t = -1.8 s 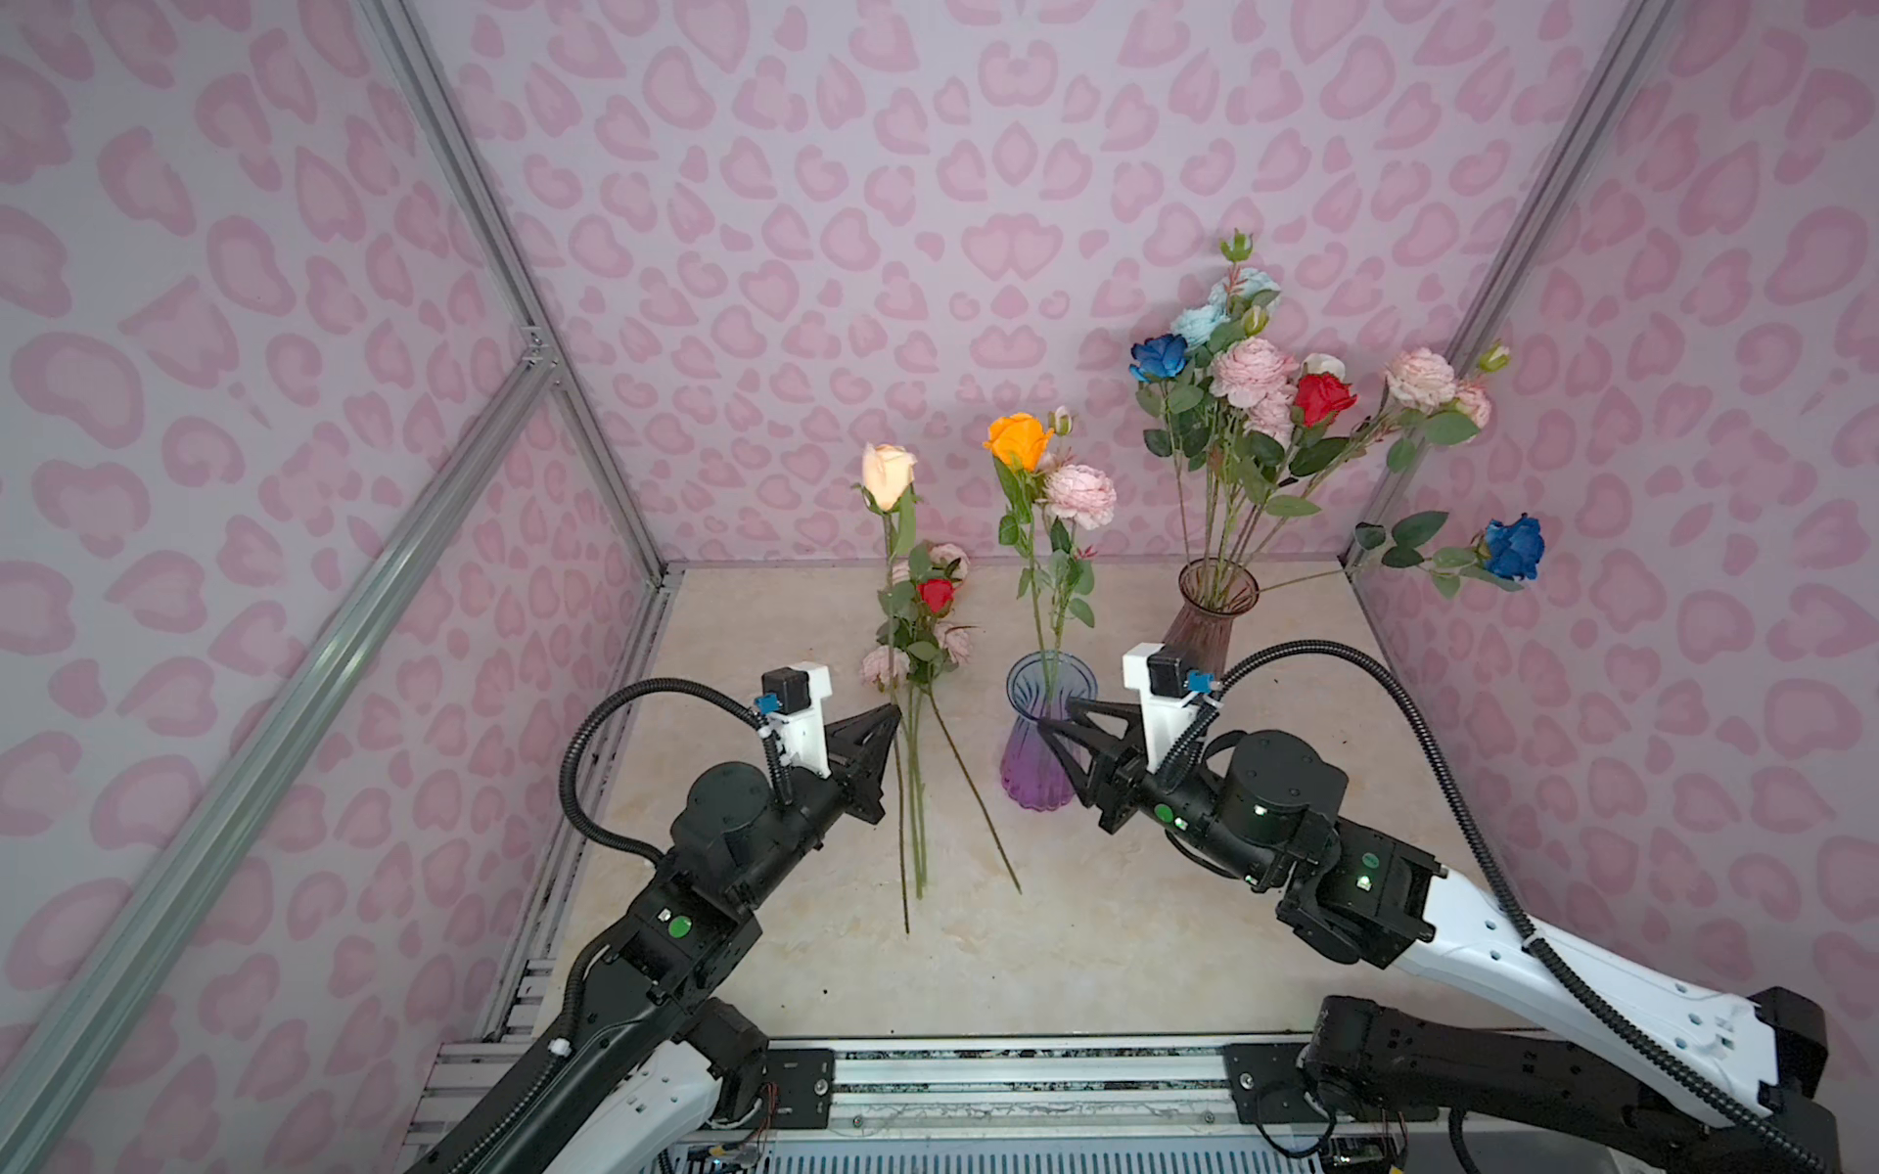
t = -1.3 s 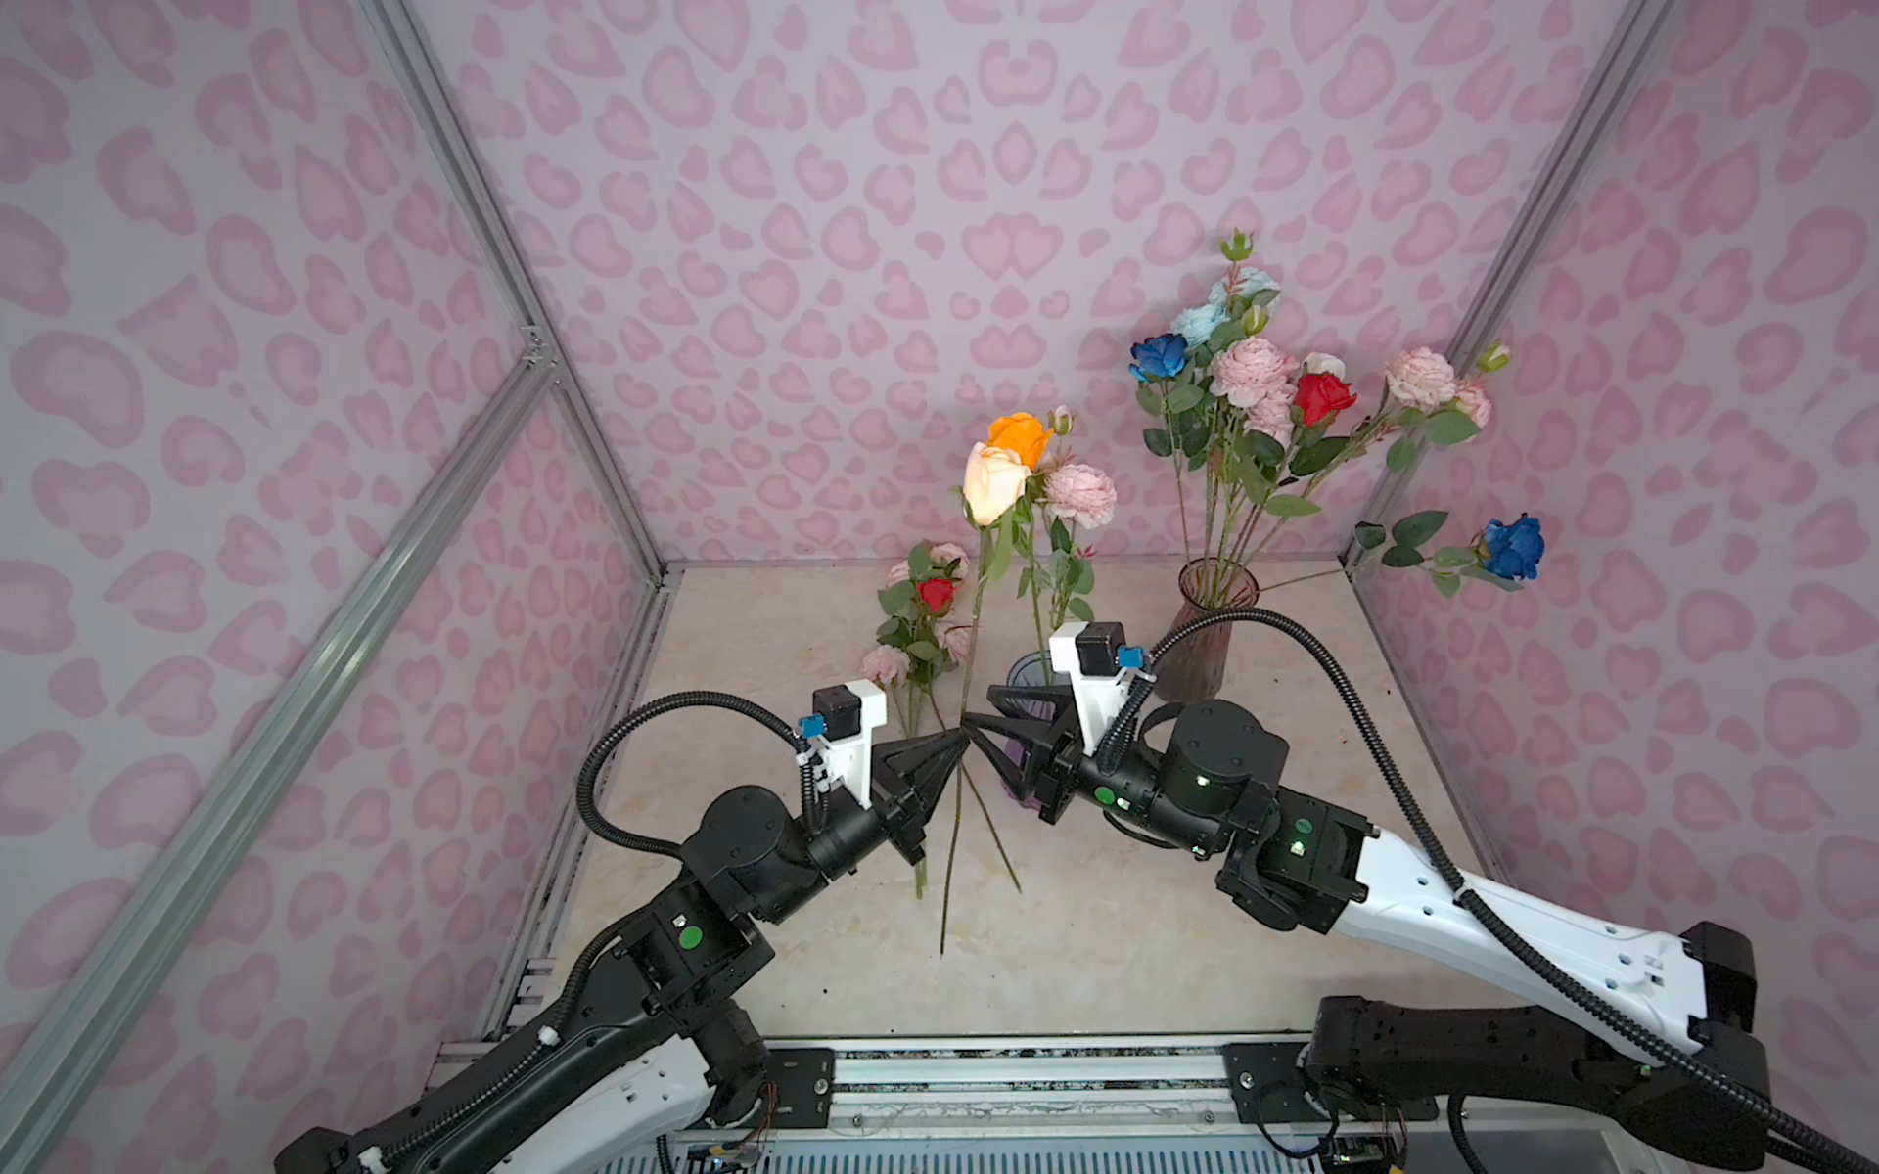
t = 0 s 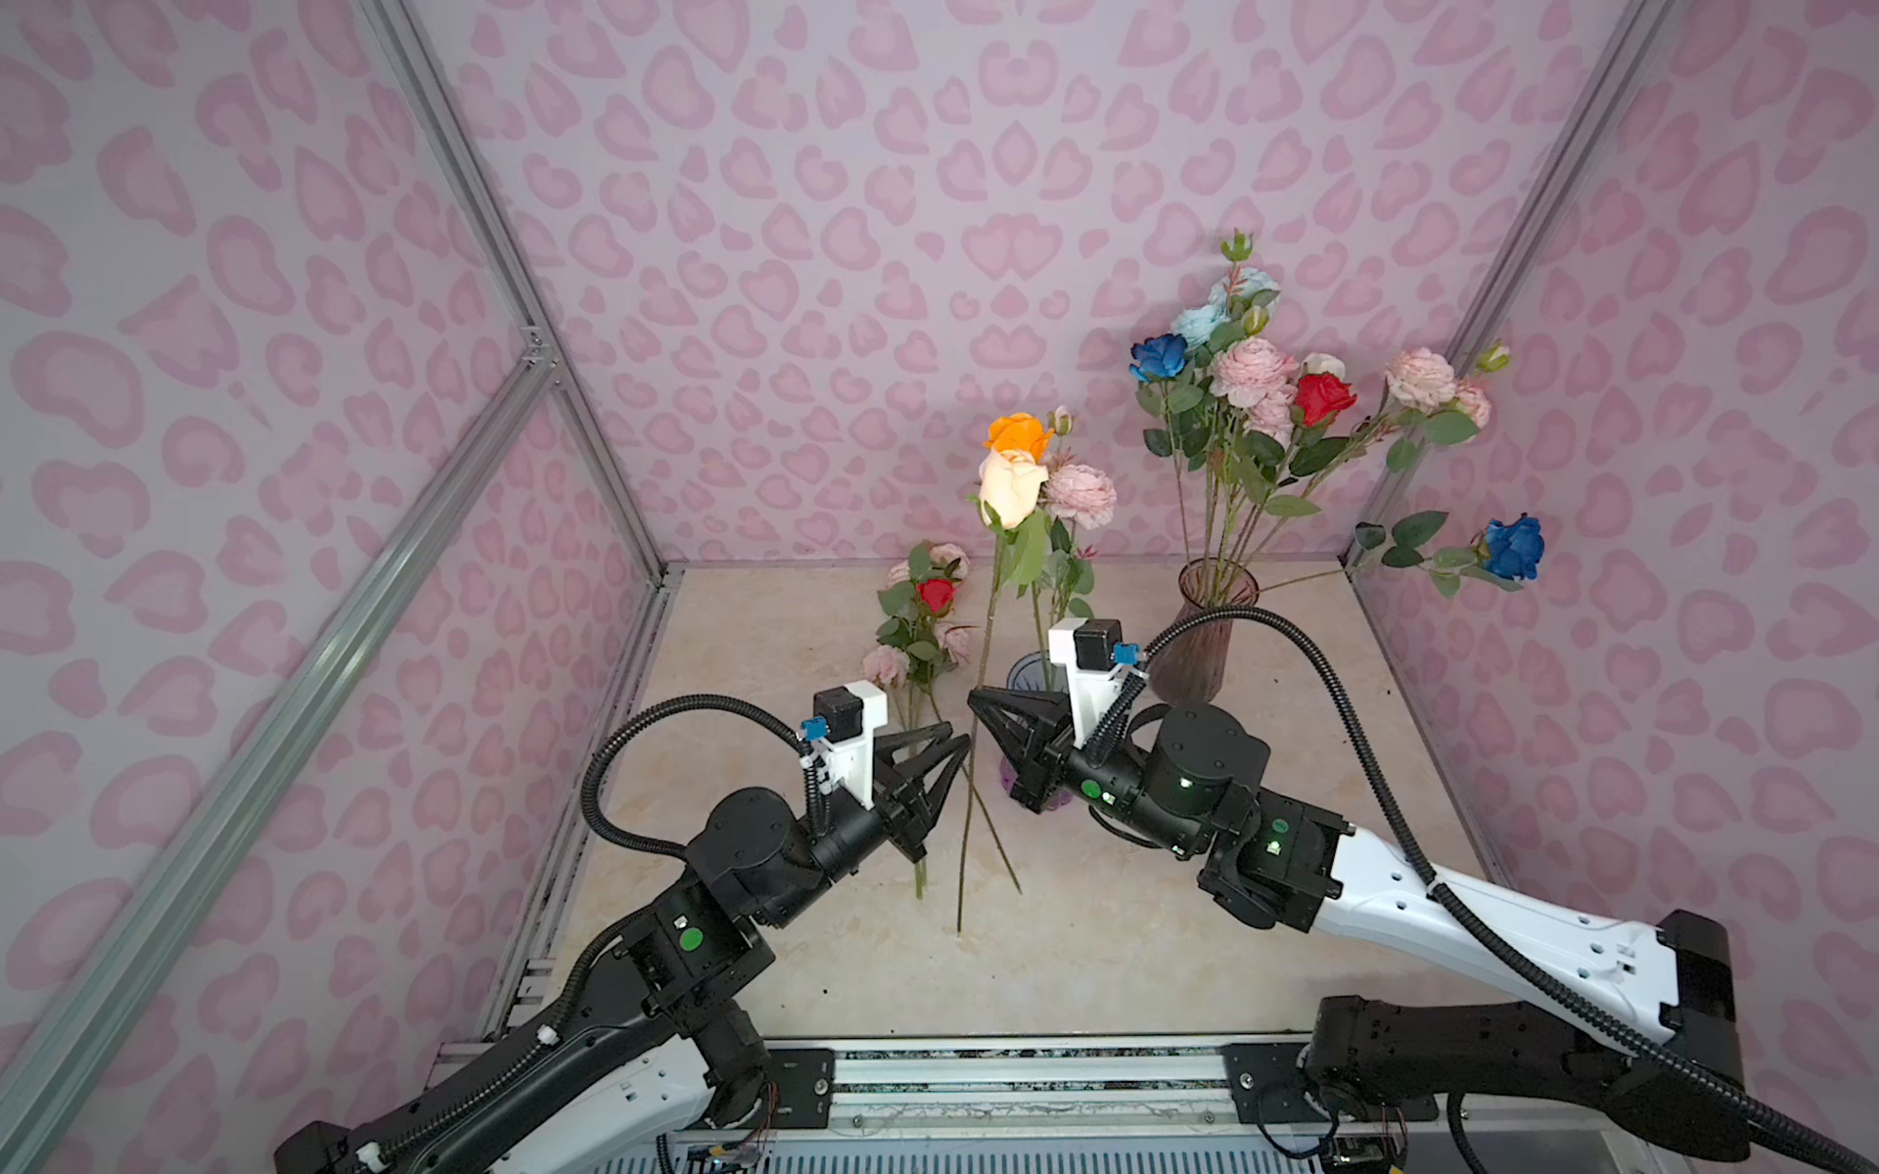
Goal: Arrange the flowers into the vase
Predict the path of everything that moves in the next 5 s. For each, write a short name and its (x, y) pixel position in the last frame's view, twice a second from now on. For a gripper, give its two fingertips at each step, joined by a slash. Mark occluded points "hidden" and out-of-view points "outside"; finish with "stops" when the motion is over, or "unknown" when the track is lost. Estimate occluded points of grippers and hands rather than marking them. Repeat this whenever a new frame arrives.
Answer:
cream rose: (989, 640) (1025, 610) (1133, 481) (1164, 485) (1158, 515) (1111, 576) (1090, 608) stops
robot's left gripper: (951, 728)/(969, 740) (905, 741)/(933, 752) (881, 775)/(916, 777) (868, 783)/(925, 782) (866, 789)/(939, 787) (863, 797)/(935, 795) (862, 799)/(934, 796) (862, 799)/(933, 792) (883, 786)/(913, 781) (906, 785)/(931, 782) (897, 774)/(914, 772)
robot's right gripper: (971, 697)/(972, 696) (1006, 656)/(1007, 656) (1083, 544)/(1085, 544) (1134, 515)/(1136, 515) (1150, 521)/(1151, 520) (1106, 575)/(1111, 574) (1082, 615)/(1093, 613) (1074, 635)/(1086, 631) (1097, 684)/(1109, 680) (1115, 699)/(1127, 696) (1133, 705)/(1147, 702)

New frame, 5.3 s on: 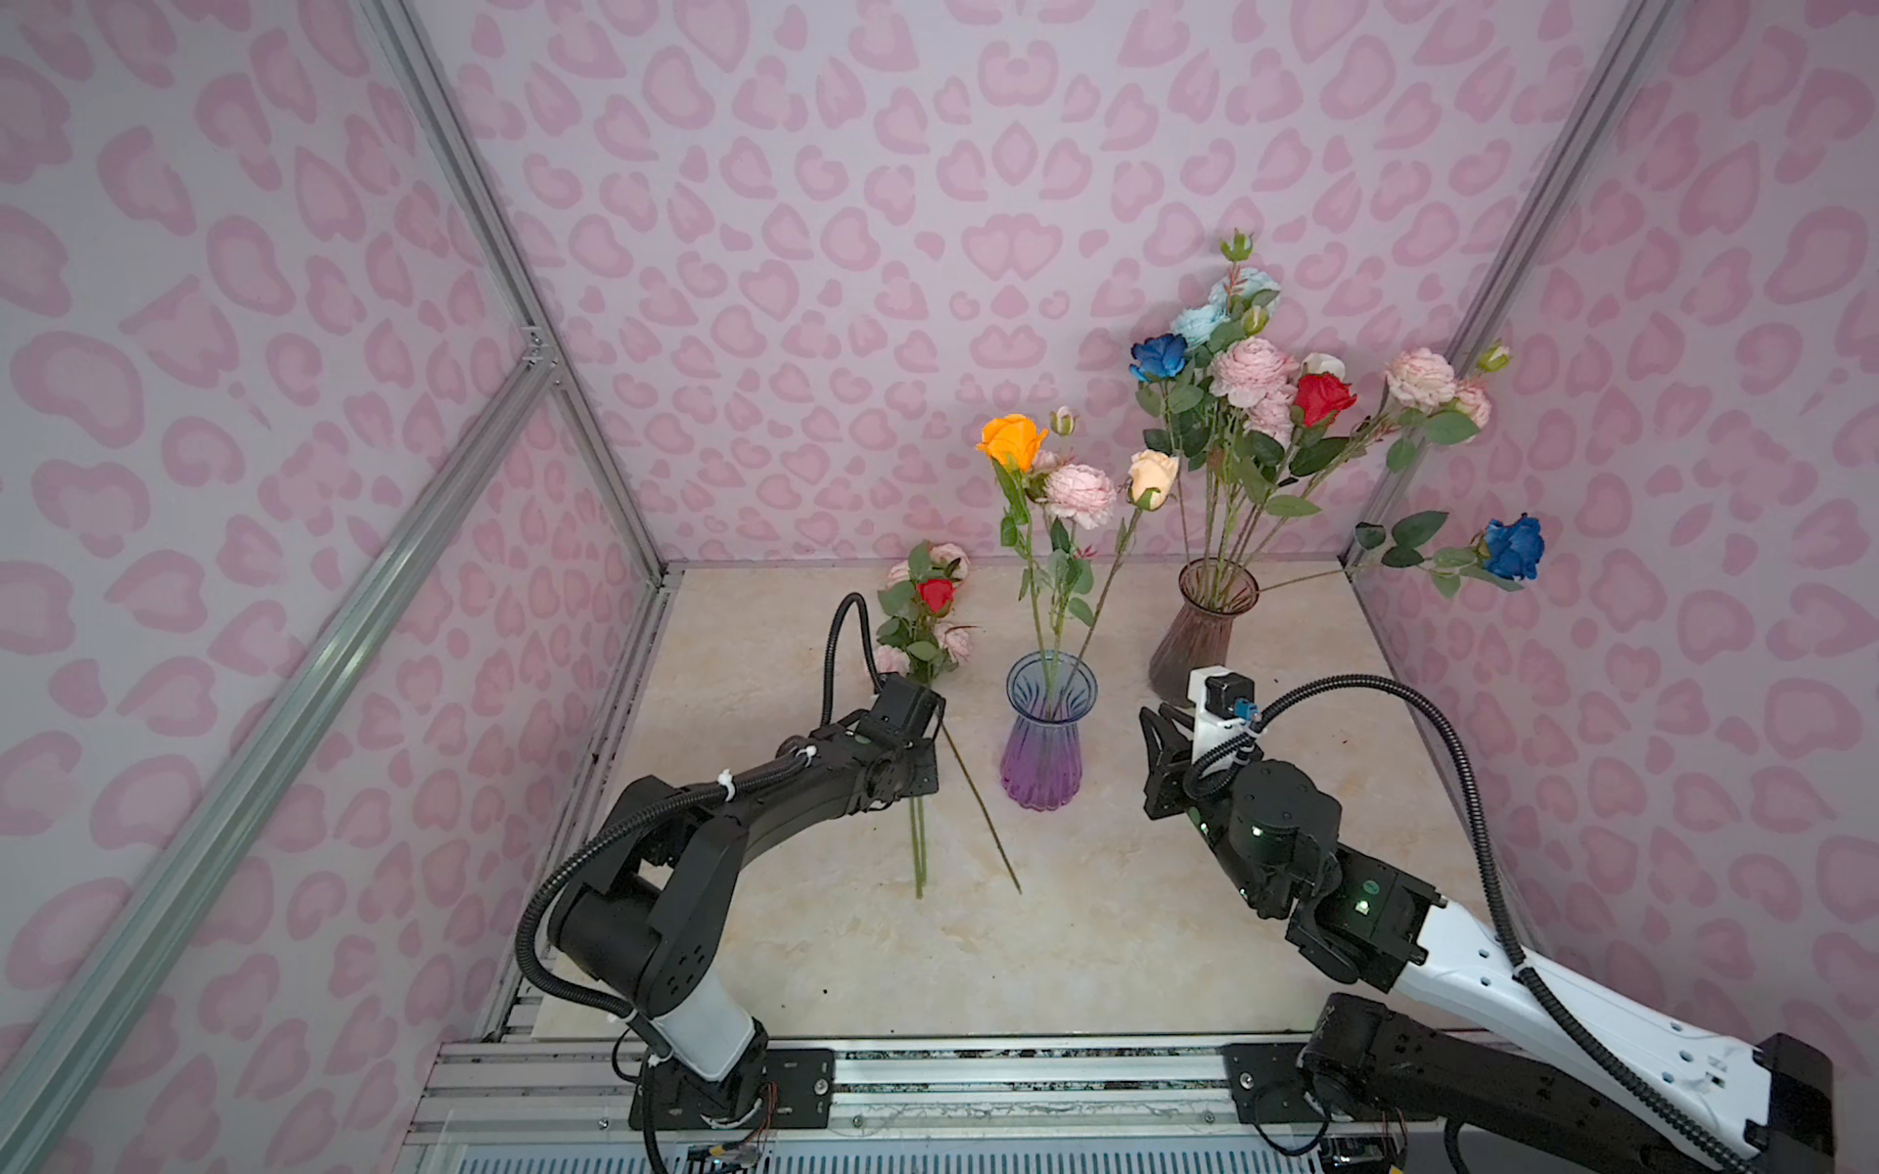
long leafy pink peony spray: (916, 693) (916, 693) (916, 693) (902, 668) (866, 610) (900, 522) (982, 486) (1057, 499) (1067, 496) (1087, 459) (1112, 385)
robot's left gripper: (900, 770)/(916, 769) (906, 772)/(918, 771) (907, 777)/(914, 777) (898, 758)/(901, 758) (864, 724)/(867, 724) (851, 709)/(854, 709) (946, 707)/(949, 708) (981, 728)/(984, 730) (983, 733)/(985, 735) (950, 721)/(988, 745) (840, 769)/(914, 772)
robot's right gripper: (1141, 712)/(1157, 709) (1145, 720)/(1162, 717) (1150, 719)/(1167, 717) (1151, 720)/(1169, 718) (1150, 719)/(1168, 717) (1145, 704)/(1169, 700) (1088, 682)/(1119, 661) (1032, 651)/(1053, 631) (1002, 607)/(1010, 601) (1021, 597)/(1022, 596) (1079, 530)/(1081, 529)

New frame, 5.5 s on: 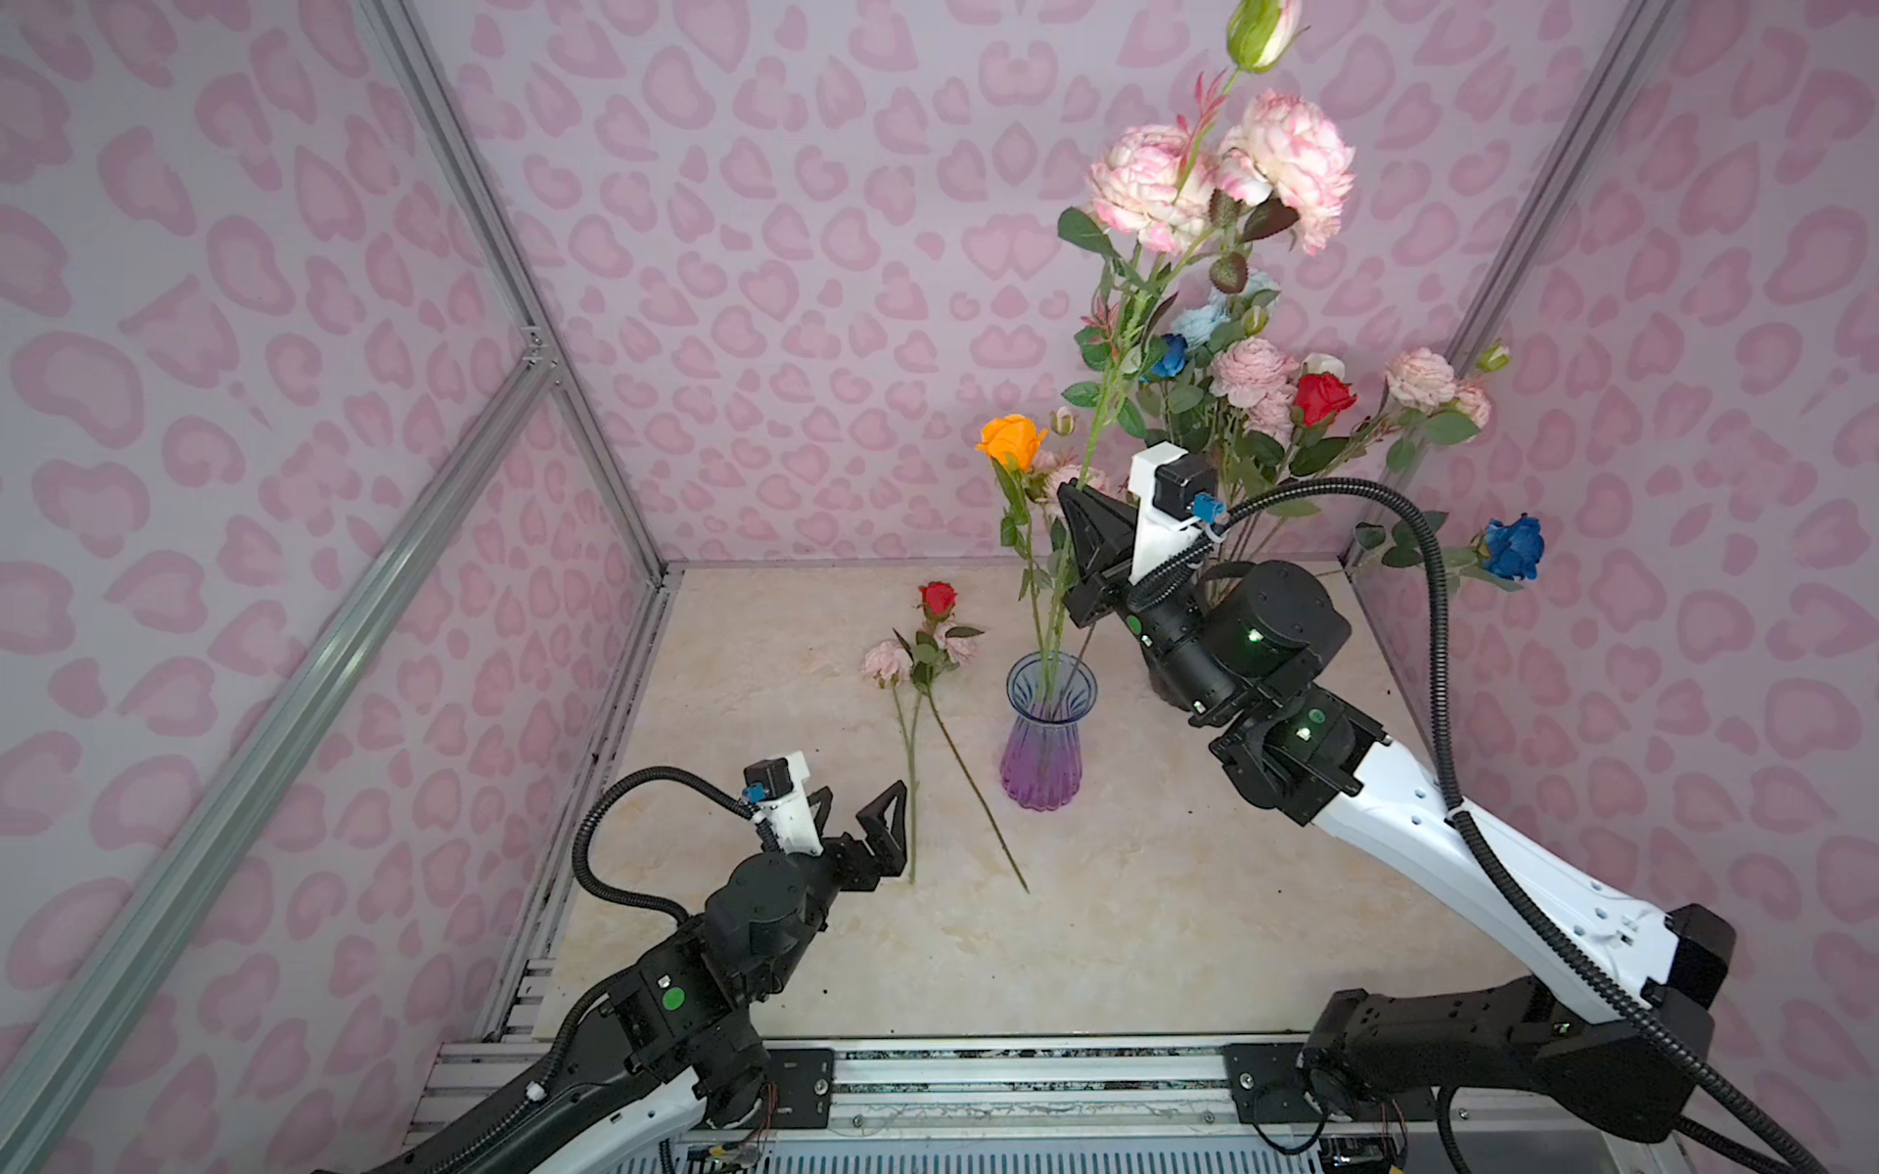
long leafy pink peony spray: (1136, 317) (1077, 432) (1045, 509) (1033, 530) stops
red rose: (948, 728) (948, 728) (948, 728) (948, 728) (948, 728) (948, 728) (948, 728) (948, 728) (931, 696) (891, 681) (882, 673)
robot's left gripper: (832, 789)/(902, 785) (834, 798)/(905, 793) (837, 805)/(908, 800) (843, 806)/(915, 801) (847, 805)/(922, 797) (876, 760)/(923, 750) (926, 731)/(956, 725) (938, 723)/(948, 721) (933, 693)/(935, 693) (891, 695)/(893, 695) (895, 695)/(897, 696)
robot's right gripper: (1064, 487)/(1066, 486) (1030, 563)/(1033, 562) (1024, 620)/(1034, 616) (1036, 637)/(1047, 633) (1044, 640)/(1055, 635) (1094, 672)/(1111, 666) (1128, 694)/(1148, 688) (1127, 707)/(1149, 700) (1120, 715)/(1141, 708) (1094, 712)/(1127, 698) (960, 780)/(985, 749)

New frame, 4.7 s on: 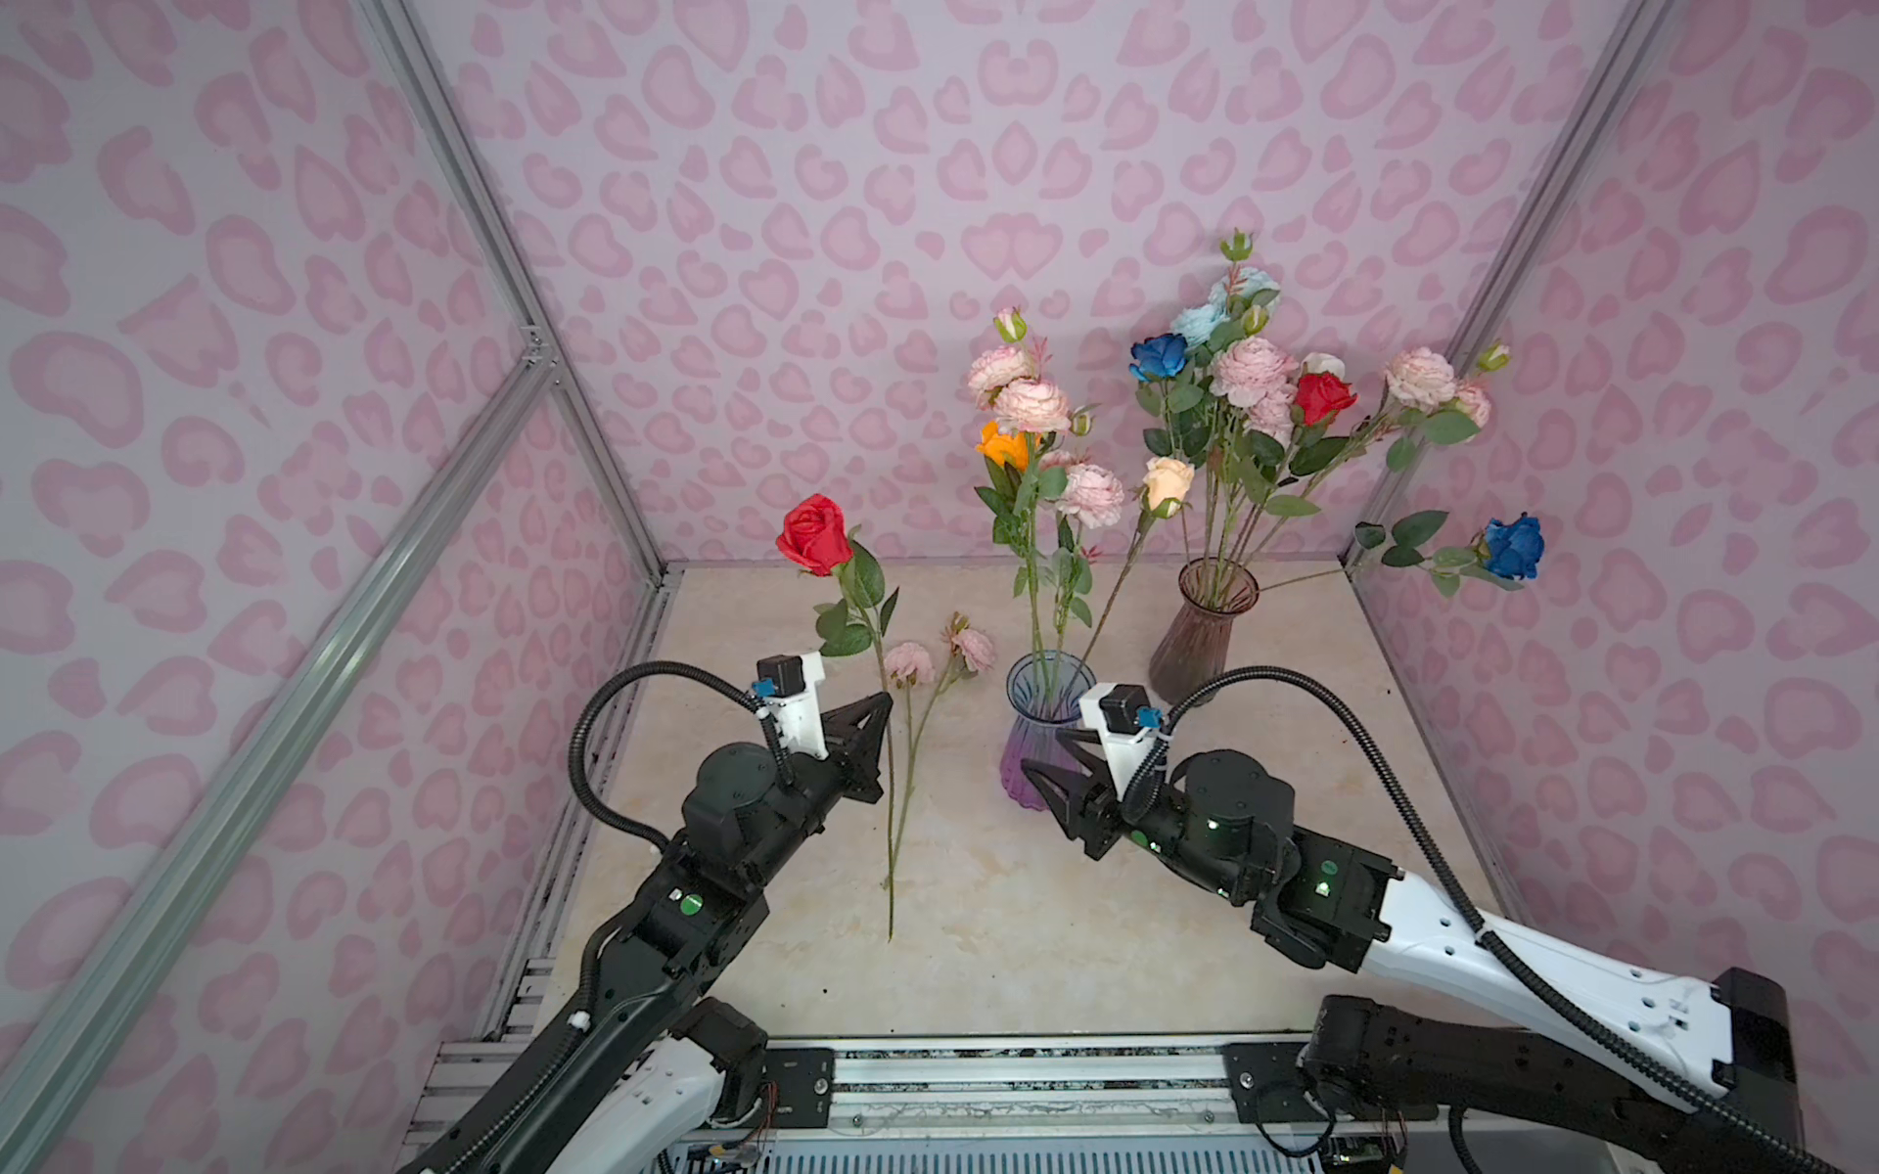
red rose: (875, 675) (887, 672) (893, 681) (913, 668) (964, 610) (1033, 522) (1110, 464) (1092, 522) (1073, 586) (1069, 602) (1069, 602)
robot's left gripper: (886, 698)/(888, 698) (907, 703)/(909, 704) (914, 716)/(916, 717) (858, 720)/(907, 742) (799, 763)/(852, 769) (821, 800)/(872, 788) (831, 808)/(880, 794) stops
robot's right gripper: (1026, 760)/(1056, 734) (936, 776)/(954, 752) (896, 758)/(899, 754) (913, 746)/(914, 745) (958, 697)/(959, 697) (1031, 607)/(1032, 606) (1106, 544)/(1107, 543) (1098, 571)/(1100, 570) (1071, 638)/(1079, 636) (1065, 659)/(1075, 655) (1090, 662)/(1110, 655)

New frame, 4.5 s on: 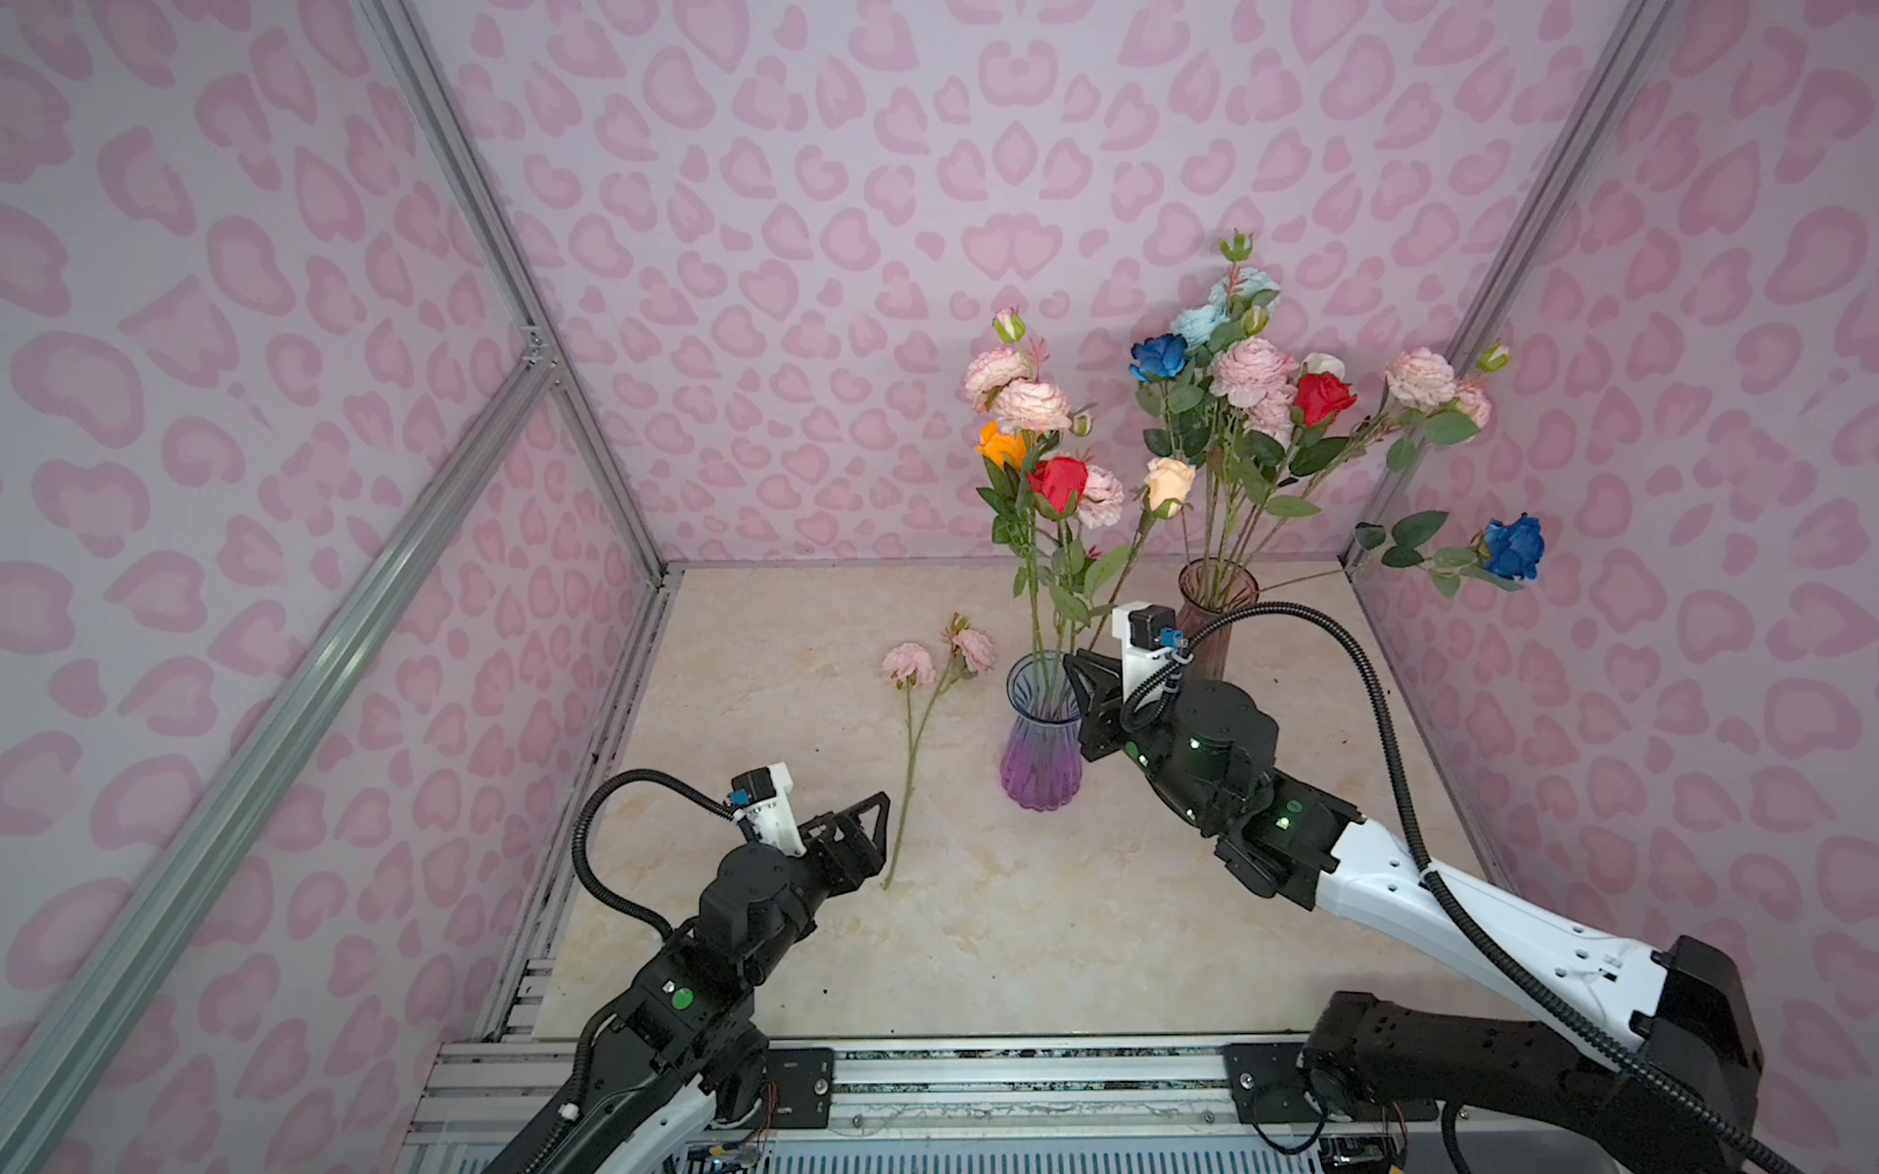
short pink flower with two blooms: (919, 731) (919, 731) (919, 731) (915, 723) (905, 705) (895, 686) (886, 656) (915, 628) (962, 626) (961, 618) (978, 601)
robot's left gripper: (836, 815)/(885, 798) (837, 813)/(893, 794) (853, 787)/(911, 773) (888, 784)/(935, 782) (901, 775)/(922, 776) (901, 771)/(906, 771) (878, 734)/(882, 734) (932, 742)/(936, 745) (936, 736)/(939, 739) (929, 726)/(932, 728) (881, 719)/(926, 743)
robot's right gripper: (1065, 659)/(1075, 655) (1090, 662)/(1110, 655) (1136, 714)/(1163, 709) (1180, 744)/(1207, 748) (1195, 755)/(1221, 760) (1192, 753)/(1219, 759) (1144, 721)/(1169, 718) (976, 729)/(1005, 697) (926, 719)/(952, 698) (913, 687)/(921, 682) (925, 664)/(927, 663)

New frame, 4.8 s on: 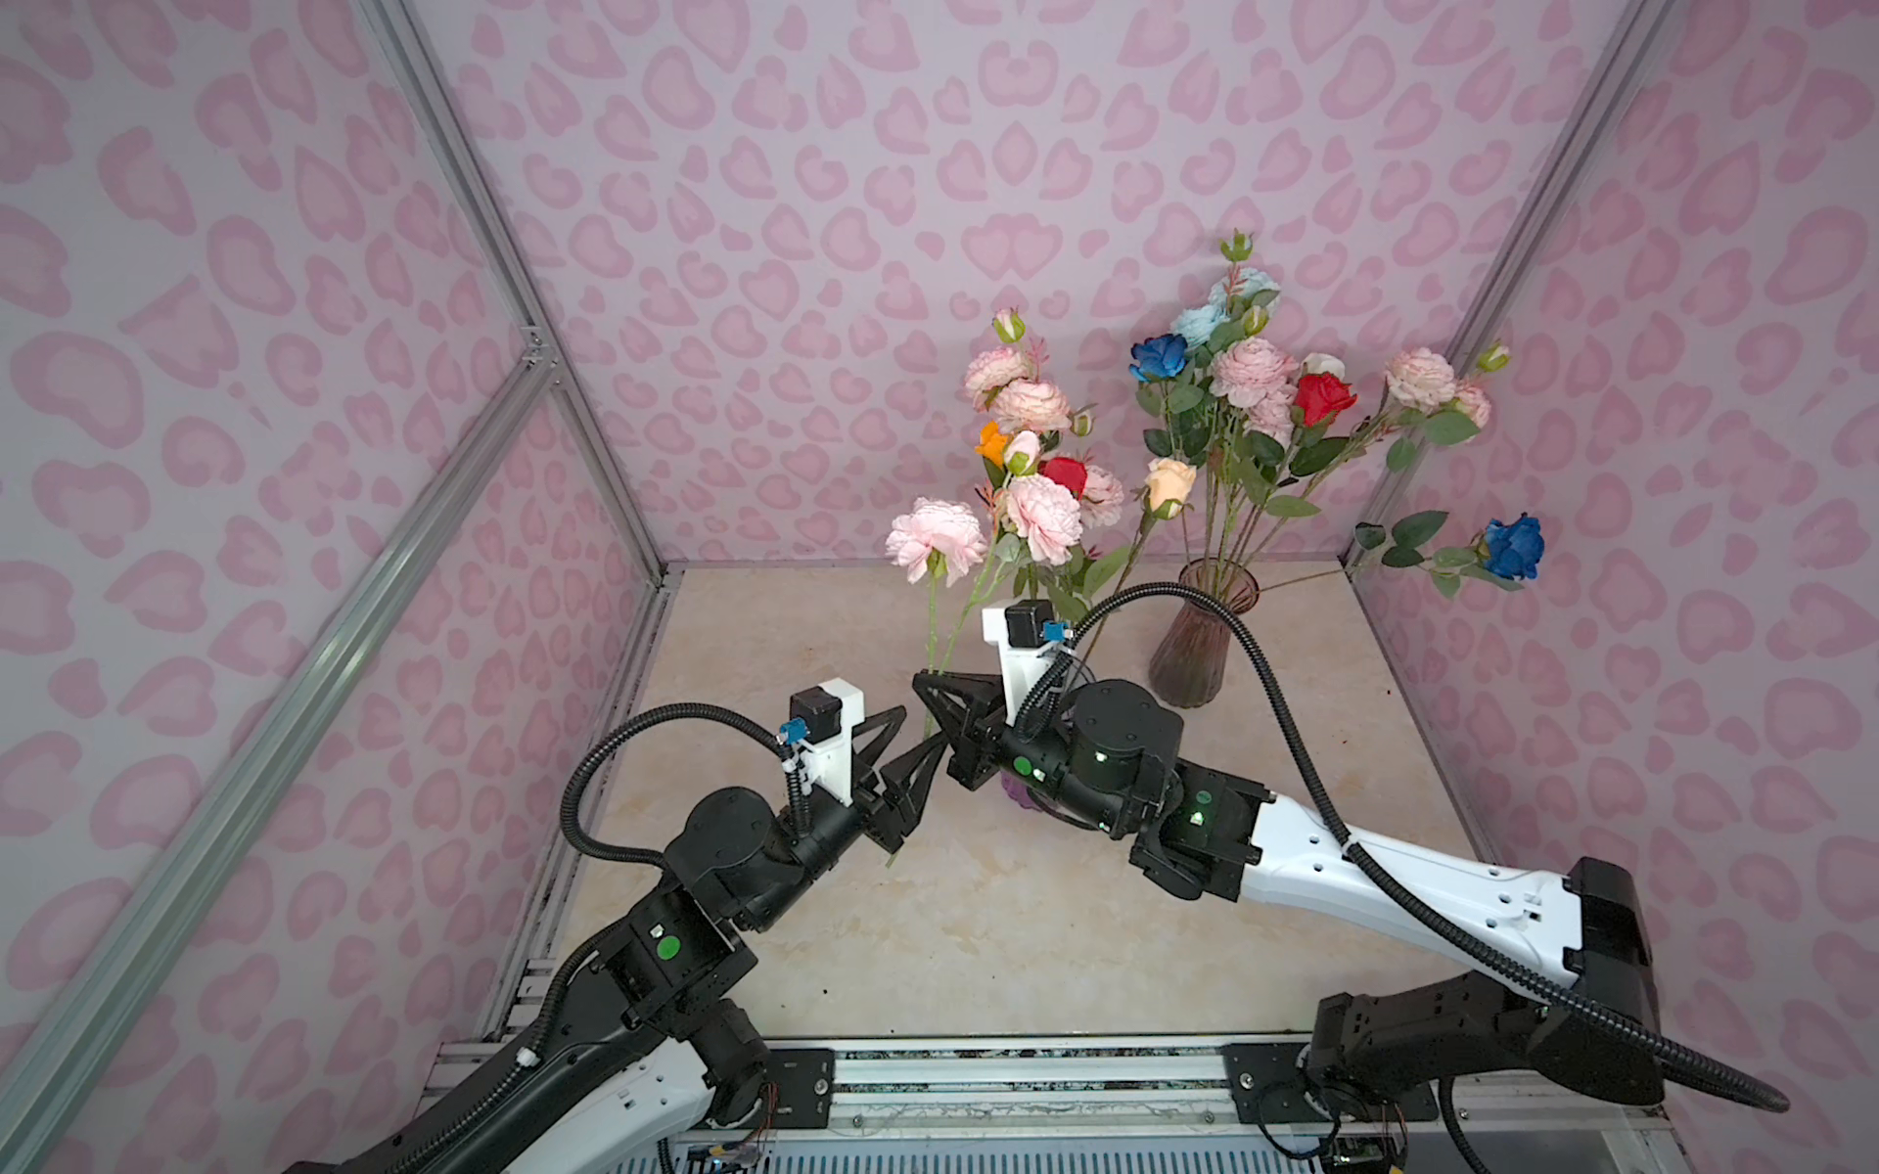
short pink flower with two blooms: (966, 610) (997, 586) (1027, 562) (1041, 559) (1038, 580) (1027, 610) (1025, 625) stops
robot's left gripper: (906, 711)/(946, 735) (829, 756)/(875, 768) (800, 773)/(848, 779) (813, 784)/(859, 787) (818, 786)/(864, 788) (820, 787)/(867, 788) (824, 787)/(871, 788) (831, 789)/(878, 790) (829, 789)/(875, 789) (836, 788)/(883, 790) (846, 785)/(893, 788)
robot's right gripper: (916, 680)/(918, 679) (998, 610)/(999, 609) (1017, 570)/(1019, 569) (1007, 570)/(1009, 569) (1020, 592)/(1023, 591) (1019, 606)/(1033, 602) (1025, 621)/(1041, 617) (1030, 636)/(1043, 632) (1033, 618)/(1054, 613) (1049, 635)/(1076, 626) (1081, 677)/(1097, 670)

